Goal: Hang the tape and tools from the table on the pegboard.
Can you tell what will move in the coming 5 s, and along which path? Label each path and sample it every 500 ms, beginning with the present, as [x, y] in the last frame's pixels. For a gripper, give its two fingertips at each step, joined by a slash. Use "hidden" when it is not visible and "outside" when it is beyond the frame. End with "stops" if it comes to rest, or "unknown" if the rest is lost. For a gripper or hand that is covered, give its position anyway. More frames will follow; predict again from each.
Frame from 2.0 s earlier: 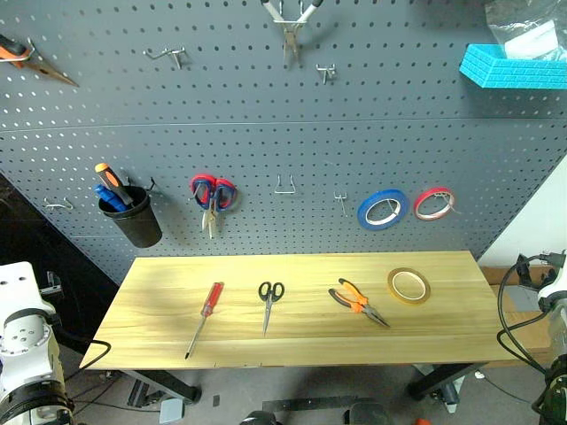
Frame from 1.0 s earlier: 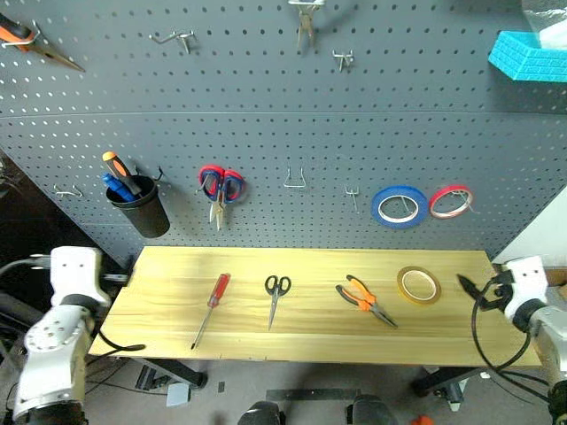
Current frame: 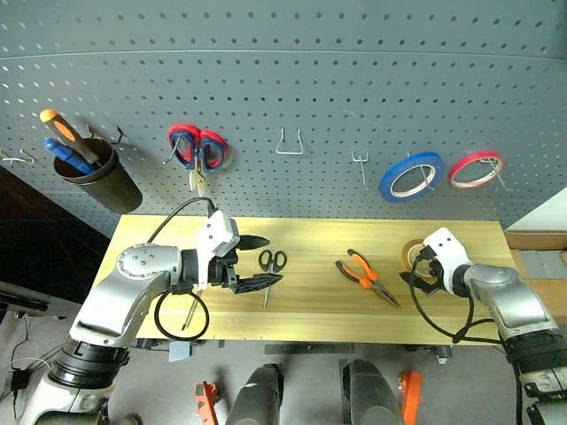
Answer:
yellow tape roll: [423, 259] [422, 253] [424, 251] [425, 241] [394, 196] [381, 191] [368, 185] [359, 182] [357, 181] [351, 179] [345, 176]
orange and black pliers: [365, 277] [362, 274] [360, 272] stops
left gripper: [270, 242]/[283, 276] [268, 242]/[281, 277] [265, 240]/[278, 274] [257, 235]/[270, 268] [255, 227]/[268, 261] [253, 225]/[267, 259] [250, 223]/[266, 258] [249, 221]/[265, 256] [246, 222]/[262, 258] [236, 235]/[250, 271] [227, 248]/[237, 284]
right gripper: [400, 274]/[425, 258] [406, 267]/[424, 258] [412, 266]/[423, 260] [412, 262]/[420, 257] [373, 228]/[380, 219] [363, 223]/[369, 213] [352, 217]/[357, 206] [346, 213]/[349, 201] [344, 215]/[351, 204] [335, 236]/[350, 225] [327, 257]/[349, 247]

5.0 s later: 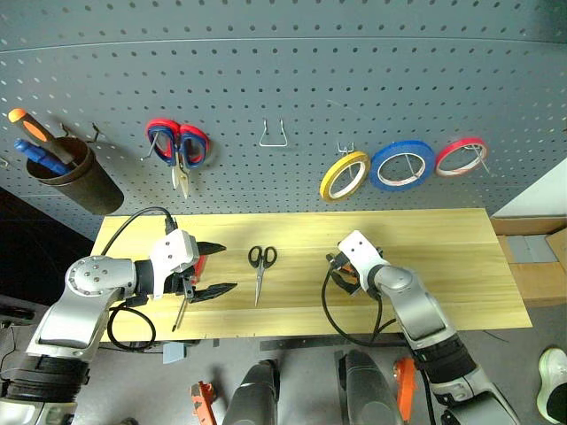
yellow tape roll: [345, 176] [342, 174] [338, 174] [337, 174] [337, 172] [334, 174] [331, 170] stops
orange and black pliers: [356, 270] [355, 270] [342, 258] [300, 217] [268, 132] [232, 69] [229, 64] [244, 81] [243, 78] [237, 79] [238, 82]
left gripper: [227, 248]/[237, 284] [228, 252]/[239, 289] [217, 244]/[236, 274] [198, 240]/[221, 264] [184, 224]/[212, 248] [187, 214]/[214, 237] [198, 206]/[224, 231] [201, 204]/[228, 228] [199, 202]/[227, 226] [199, 196]/[228, 220] [201, 194]/[229, 217]
right gripper: [327, 257]/[349, 247] [329, 258]/[346, 248] [322, 254]/[337, 244] [281, 220]/[302, 210] [243, 138]/[276, 115] [202, 74]/[247, 52] [200, 67]/[243, 44] [215, 83]/[255, 59] [214, 81]/[254, 56] [208, 81]/[250, 59] [210, 84]/[252, 63]

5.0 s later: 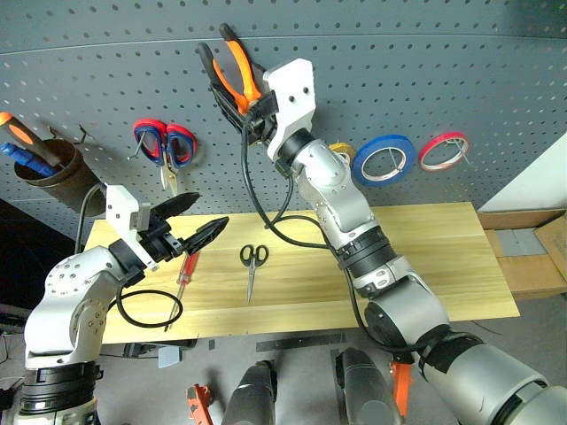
yellow tape roll: [332, 166] [334, 165] [339, 165] [338, 165] [337, 164] [343, 164] [346, 165] [345, 164] [349, 162] [351, 163] [355, 166]
orange and black pliers: [238, 82] [245, 98] [264, 117] [264, 117] [262, 116] [270, 115] [276, 116] [273, 115] [277, 112] [278, 113] [284, 115]
small black scissors: [253, 267] [254, 266] [258, 265] [258, 265] [256, 265] [260, 263] [262, 264] [243, 258] [205, 237] [176, 203] [160, 167]
red-handled screwdriver: [183, 281] [184, 279] [188, 277] [188, 277] [187, 277] [190, 274] [192, 274] [191, 274] [194, 272] stops
left gripper: [201, 194]/[229, 217] [203, 194]/[232, 217] [201, 192]/[231, 214] [208, 243]/[237, 259] [228, 267]/[260, 277] [245, 269]/[268, 272] [255, 269]/[263, 270] [238, 262]/[243, 263] [200, 243]/[206, 245] [170, 212]/[177, 214] [156, 178]/[165, 180]
right gripper: [210, 84]/[252, 63] [217, 100]/[258, 76] [241, 90]/[293, 67] [312, 203]/[346, 166] [321, 279]/[336, 236] [317, 282]/[334, 241] [315, 282]/[332, 242] [312, 274]/[330, 234] [301, 247]/[323, 202] [299, 241]/[316, 189] [301, 235]/[316, 184]

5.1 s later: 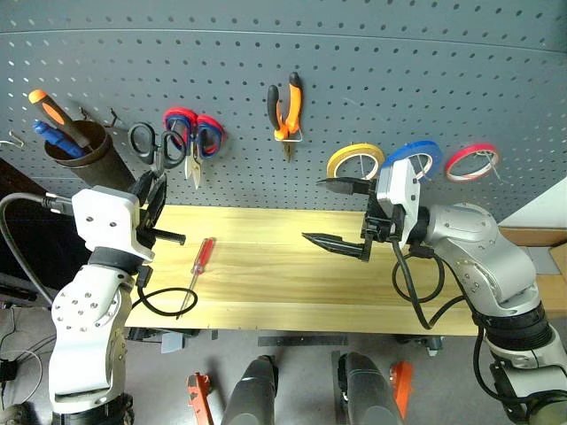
yellow tape roll: [355, 166] [353, 166] [352, 166] [350, 166] [347, 165] [344, 165] [350, 168] [359, 173] [352, 175] [348, 174] [345, 174]
orange and black pliers: [285, 116] [284, 116] [282, 116] [280, 116] [277, 116] [271, 116] [281, 118] [293, 123] [287, 128] [282, 128] [279, 128]
small black scissors: [157, 160] [168, 165] [177, 166] [177, 155] [174, 157] [170, 157] [181, 157] [196, 157] [192, 162] [186, 164] [183, 164]
red-handled screwdriver: [198, 272] [196, 272] [195, 273] [194, 273] [190, 273] [181, 271] [133, 239] [70, 174] [27, 78] [31, 63] [55, 88]
left gripper: [153, 172]/[163, 174] [165, 173]/[174, 175] [170, 189]/[183, 191] [158, 246]/[190, 246] [176, 262]/[198, 263] [178, 259]/[188, 260] [128, 228]/[141, 229] [60, 165]/[79, 166] [17, 66]/[35, 63] [21, 49]/[38, 46] [35, 69]/[63, 69]
right gripper: [301, 234]/[316, 182] [300, 236]/[315, 184] [301, 238]/[315, 188] [301, 250]/[317, 203] [299, 263]/[316, 224] [298, 261]/[316, 221] [293, 244]/[308, 199] [290, 224]/[301, 172] [293, 213]/[306, 163] [294, 212]/[309, 162] [296, 216]/[311, 165]

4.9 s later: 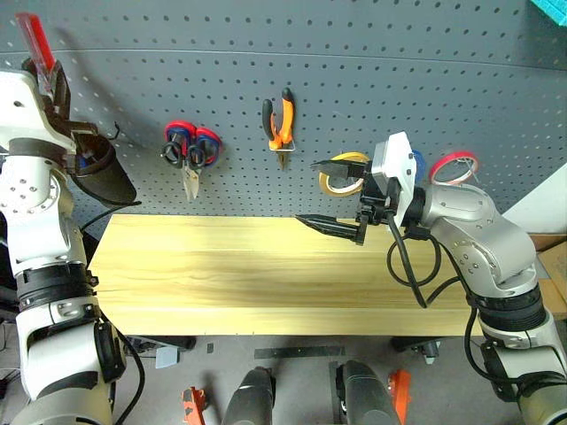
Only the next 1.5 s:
orange and black pliers: [280, 127] [273, 128] [275, 130] [280, 140]
red-handled screwdriver: [49, 75] [82, 140] hidden [107, 173]
left gripper: [37, 61]/[58, 61] [24, 100]/[82, 100] [127, 124]/[176, 168] [202, 237]/[245, 243]
right gripper: [295, 216]/[310, 165] [298, 215]/[313, 166] [308, 221]/[325, 174] [320, 243]/[339, 203]

